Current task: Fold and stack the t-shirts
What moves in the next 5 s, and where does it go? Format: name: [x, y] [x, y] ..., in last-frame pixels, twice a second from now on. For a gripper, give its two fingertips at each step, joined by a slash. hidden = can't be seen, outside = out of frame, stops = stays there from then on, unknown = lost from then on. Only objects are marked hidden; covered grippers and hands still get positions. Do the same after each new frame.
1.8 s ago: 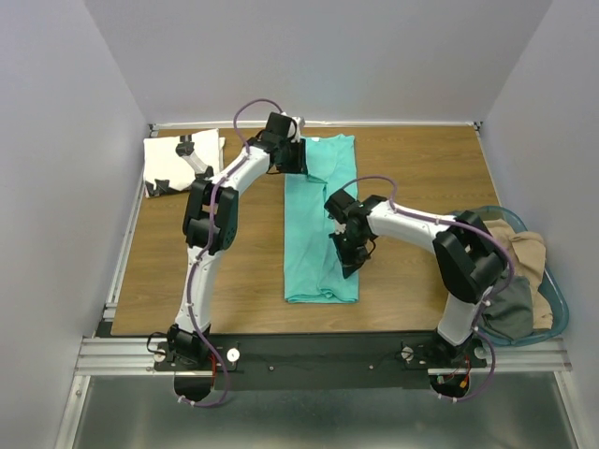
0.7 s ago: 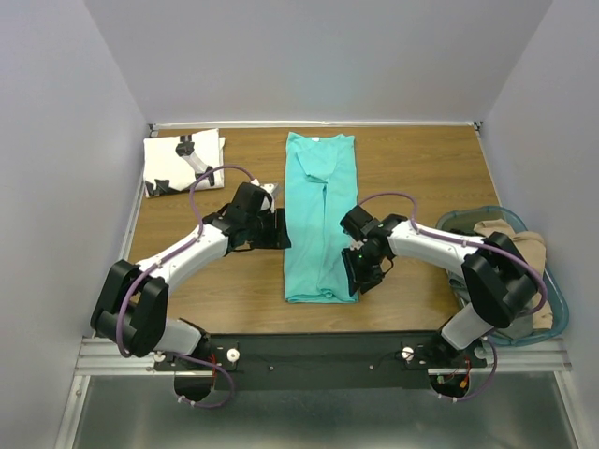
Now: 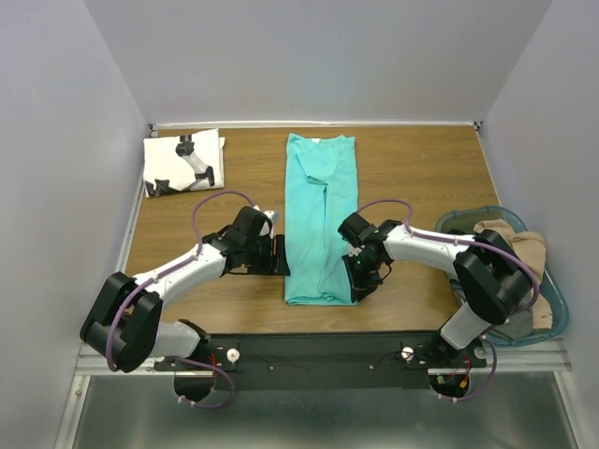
teal t-shirt: [321, 221] [321, 221] [321, 221] [322, 221] [323, 216] [322, 206] [320, 191] [319, 178] [321, 171] [322, 167] [322, 166]
robot's left gripper: [274, 273]/[290, 273] [279, 294]/[294, 294] [289, 300]/[296, 300] [290, 302]/[290, 302] [297, 281]/[297, 281] [293, 263]/[293, 263] [289, 233]/[289, 233] [290, 199]/[290, 199] [291, 177]/[291, 177] [287, 174]/[287, 174] [291, 169]/[291, 169]
robot's right gripper: [353, 299]/[356, 299] [355, 300]/[355, 300] [355, 300]/[355, 300] [359, 300]/[359, 300] [358, 286]/[358, 286] [357, 265]/[357, 265] [353, 234]/[353, 234] [355, 203]/[355, 203] [359, 183]/[359, 183] [353, 174]/[353, 174] [354, 174]/[354, 174]

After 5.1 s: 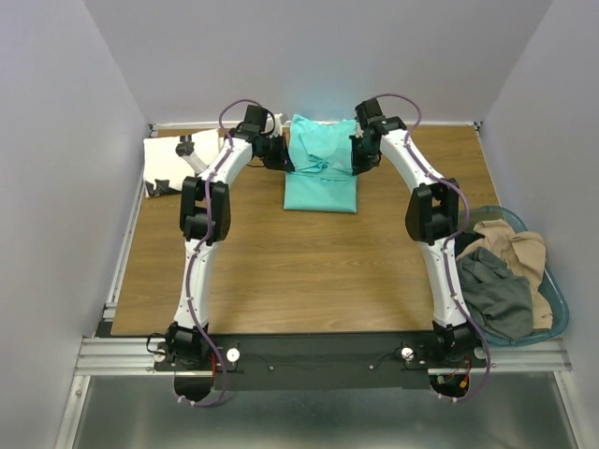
teal t-shirt: [322, 166] [322, 166] [322, 166] [321, 167] [319, 169] [318, 176] [316, 185] stops
robot's left gripper: [292, 169]/[292, 169] [291, 156]/[298, 155] [297, 175]/[305, 175] [309, 202]/[317, 204] [307, 205]/[315, 208] [306, 215]/[314, 219] [301, 223]/[310, 227] [281, 222]/[290, 223] [270, 235]/[281, 236] [268, 229]/[279, 229] [272, 229]/[282, 229]
robot's right gripper: [355, 174]/[355, 174] [349, 166]/[367, 167] [336, 164]/[355, 164] [327, 180]/[345, 180] [326, 174]/[345, 176] [336, 156]/[356, 159] [349, 171]/[370, 174] [343, 227]/[363, 229] [340, 230]/[356, 232] [345, 233]/[350, 234] [345, 233]/[350, 233]

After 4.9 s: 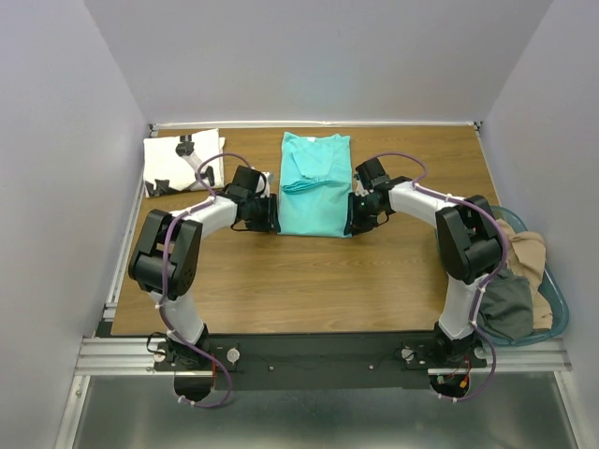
teal t-shirt: [315, 186] [315, 186] [313, 189] [316, 205] [320, 223] [322, 229] [323, 228] [326, 224] [329, 214] [332, 209] [333, 208]
robot's left gripper: [270, 230]/[280, 229] [278, 229]/[283, 229] [280, 233]/[280, 233] [278, 221]/[278, 221] [280, 254]/[280, 254] [281, 248]/[281, 248] [280, 236]/[280, 236] [281, 217]/[281, 217] [286, 201]/[286, 201] [287, 197]/[287, 197] [279, 184]/[293, 180]
robot's right gripper: [345, 233]/[350, 233] [346, 233]/[349, 233] [349, 232]/[349, 232] [357, 223]/[357, 223] [367, 250]/[367, 250] [372, 239]/[372, 239] [371, 221]/[371, 221] [368, 205]/[368, 205] [367, 188]/[367, 188] [365, 188]/[365, 188] [356, 175]/[379, 175]

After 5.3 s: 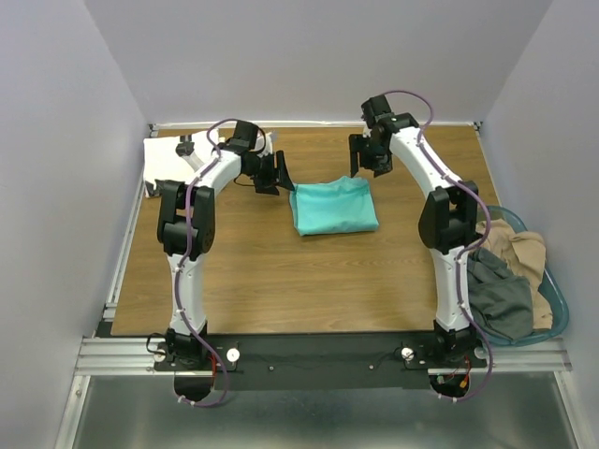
teal t-shirt: [333, 208] [333, 208] [334, 209] [334, 209] [333, 210] [332, 213] [326, 212] [300, 186] [271, 173] [248, 161] [223, 154]
robot's left gripper: [279, 193]/[293, 188] [282, 204]/[295, 201] [286, 207]/[300, 203] [291, 209]/[305, 204] [296, 211]/[308, 206] [302, 215]/[302, 215] [300, 207]/[300, 207] [277, 173]/[277, 173] [247, 161]/[247, 161] [230, 152]/[230, 152] [202, 144]/[202, 144]
robot's right gripper: [352, 176]/[373, 176] [343, 195]/[360, 195] [332, 213]/[349, 212] [330, 214]/[347, 212] [328, 216]/[345, 213] [326, 218]/[346, 216] [334, 227]/[355, 224] [339, 220]/[361, 218] [341, 223]/[363, 220] stops

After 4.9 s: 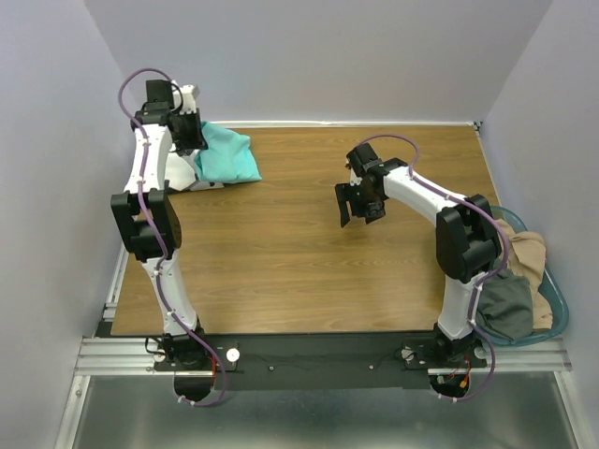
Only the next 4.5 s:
teal t-shirt: [226, 156] [206, 143] [199, 146] [202, 155] [191, 156] [189, 160] [185, 166] stops
robot's left gripper: [206, 146]/[206, 146] [190, 132]/[190, 132] [181, 136]/[181, 136] [178, 148]/[178, 148] [161, 150]/[161, 150] [153, 156]/[158, 156] [140, 157]/[158, 152] [207, 152]/[226, 147] [246, 163]/[267, 160] [238, 164]/[260, 159]
robot's right gripper: [342, 225]/[365, 222] [343, 226]/[366, 223] [344, 227]/[366, 224] [344, 227]/[367, 224] [344, 228]/[367, 224] [344, 228]/[367, 225] [345, 228]/[369, 225] [351, 214]/[376, 211] [359, 204]/[385, 204] [366, 200]/[392, 201]

